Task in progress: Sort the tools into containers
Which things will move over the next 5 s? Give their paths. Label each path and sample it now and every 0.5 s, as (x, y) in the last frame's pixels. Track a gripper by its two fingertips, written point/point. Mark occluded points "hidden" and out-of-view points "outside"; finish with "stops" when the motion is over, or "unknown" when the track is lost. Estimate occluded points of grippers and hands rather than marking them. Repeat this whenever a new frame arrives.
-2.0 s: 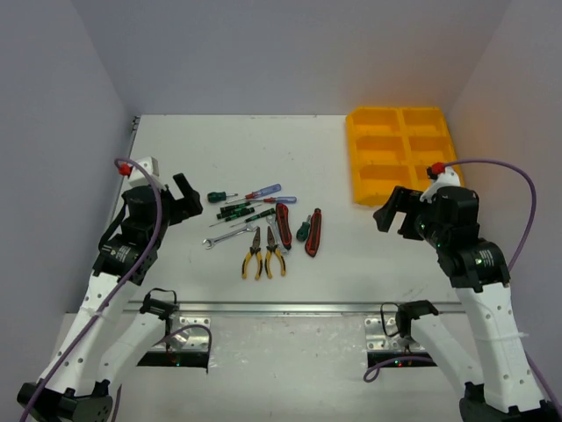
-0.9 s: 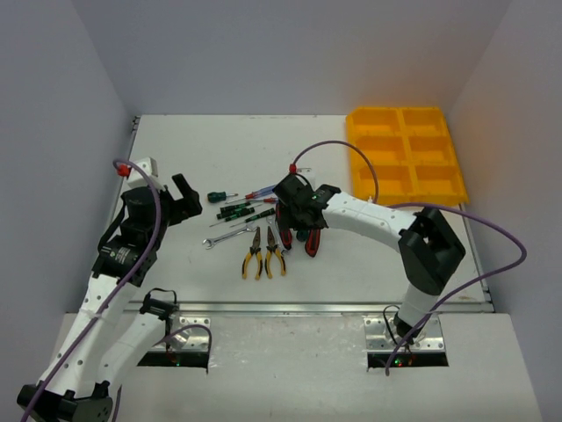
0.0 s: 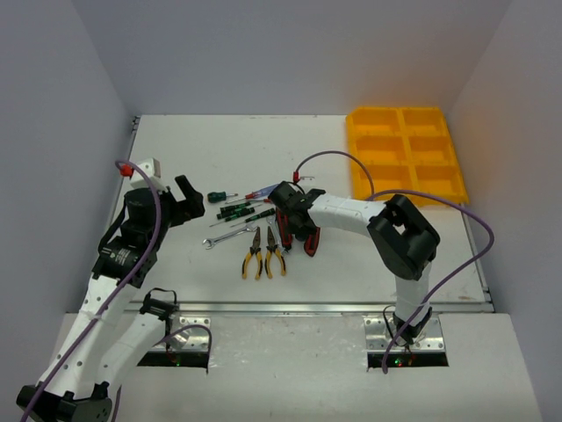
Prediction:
stubby green screwdriver: (303, 229) (300, 228) hidden hidden hidden (366, 127) hidden (367, 131) stops
stubby green screwdriver: (220, 196) (220, 196) (220, 196) (220, 196) (220, 196) (220, 196) (220, 196) (221, 196) (224, 188) (243, 173) (281, 191)
robot's left gripper: (167, 203)/(199, 196) (167, 203)/(200, 196) (167, 203)/(200, 196) (168, 203)/(200, 196) (169, 204)/(201, 197) (171, 206)/(203, 199) (184, 204)/(208, 183) (203, 205)/(218, 184) (215, 197)/(220, 191) (227, 177)/(232, 171) (288, 200)/(294, 198)
robot's right gripper: (298, 230)/(306, 231) (294, 230)/(306, 231) (299, 209)/(308, 209) (356, 111)/(363, 114) (377, 109)/(383, 113) (364, 107)/(387, 120) (328, 161)/(359, 164) (337, 212)/(365, 214) (336, 216)/(364, 218) (316, 222)/(337, 219) (294, 216)/(301, 215)

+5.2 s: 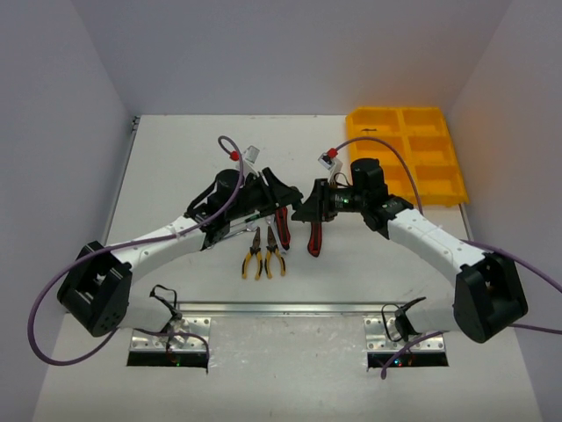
stubby green screwdriver: (297, 202) (299, 198) (328, 159) (370, 111) (372, 117) hidden (386, 129) stops
robot's left gripper: (295, 198)/(301, 196) (289, 196)/(305, 193) (230, 164)/(257, 150) (211, 209)/(242, 203) (185, 212)/(218, 206) (165, 213)/(200, 204) (169, 212)/(205, 205) (172, 212)/(207, 206) stops
robot's right gripper: (293, 217)/(295, 216) (293, 216)/(293, 216) (325, 179)/(325, 179) (359, 114)/(359, 114) (362, 108)/(370, 122) (335, 108)/(357, 120) (286, 175)/(297, 168) (270, 183)/(280, 169) (269, 187)/(277, 173) (269, 189)/(275, 176) (272, 193)/(276, 185)

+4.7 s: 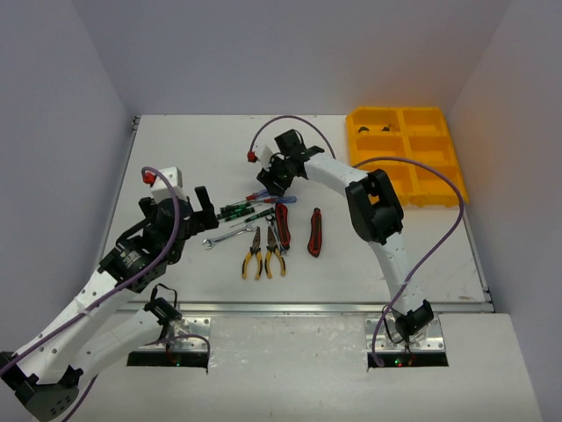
blue and red screwdriver: (258, 194) (257, 192) (256, 185) (254, 178) (336, 138) (385, 114) hidden hidden hidden (423, 128) (423, 128)
robot's right gripper: (270, 193)/(275, 181) (273, 190)/(276, 184) (268, 188)/(270, 184) (269, 184)/(271, 181) (329, 130)/(332, 129) (414, 123)/(418, 126) (415, 118)/(418, 121) (419, 122)/(421, 125) (407, 103)/(420, 125) (367, 99)/(382, 113) (276, 163)/(286, 149)

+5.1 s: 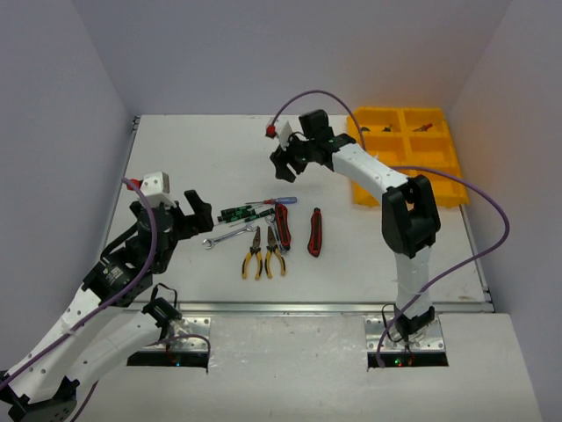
blue and red screwdriver: (276, 200) (276, 200) (274, 193) (293, 165) (413, 115) hidden hidden hidden hidden (428, 131) (428, 131)
robot's right gripper: (278, 175)/(286, 160) (288, 198)/(293, 186) (286, 201)/(288, 195) (287, 190)/(289, 188) (408, 122)/(410, 124) (405, 122)/(406, 124) (422, 122)/(423, 125) (411, 106)/(424, 126) (397, 106)/(406, 127) (332, 116)/(354, 128) (280, 187)/(307, 180)

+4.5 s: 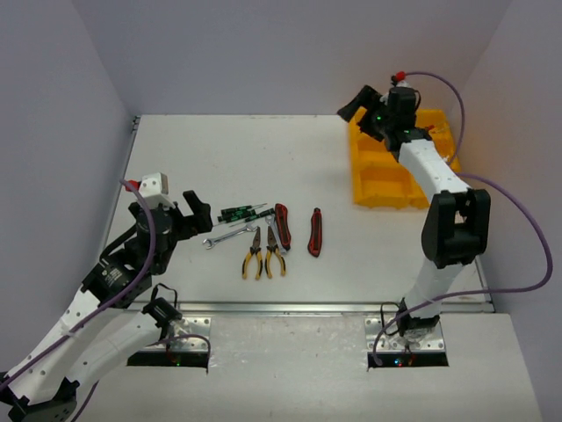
red and black utility knife: (283, 226) (283, 226) (284, 226) (284, 226) (290, 224) (344, 167) (374, 145) (378, 152) stops
robot's right gripper: (340, 113)/(361, 126) (285, 184)/(312, 180) (272, 216)/(296, 206) (279, 221)/(291, 217) (283, 219)/(291, 217) (332, 158)/(341, 160) (386, 130)/(391, 137) (389, 134)/(396, 149) (371, 119)/(391, 139) (296, 211)/(325, 211) (307, 234)/(324, 233)

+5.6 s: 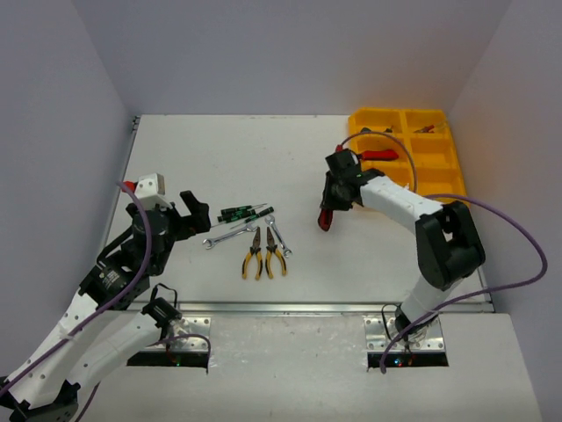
red and black utility knife: (328, 207) (376, 134) (383, 145) (378, 155) (378, 154) (378, 154) (378, 154) (378, 154) (378, 154) (378, 154) hidden
yellow-handled pliers: (274, 253) (274, 253) (274, 253) (274, 253) (274, 253) (274, 253) (274, 253) (274, 253) (274, 253) (284, 243) (338, 193)
robot's right gripper: (324, 206)/(331, 208) (379, 128)/(383, 133) (388, 140)/(391, 146) (374, 131)/(386, 154) (354, 121)/(378, 137) (288, 210)/(311, 204) (272, 245)/(279, 242) (277, 258)/(280, 257) (276, 259)/(280, 257) (282, 259)/(282, 259) (317, 208)/(317, 208)

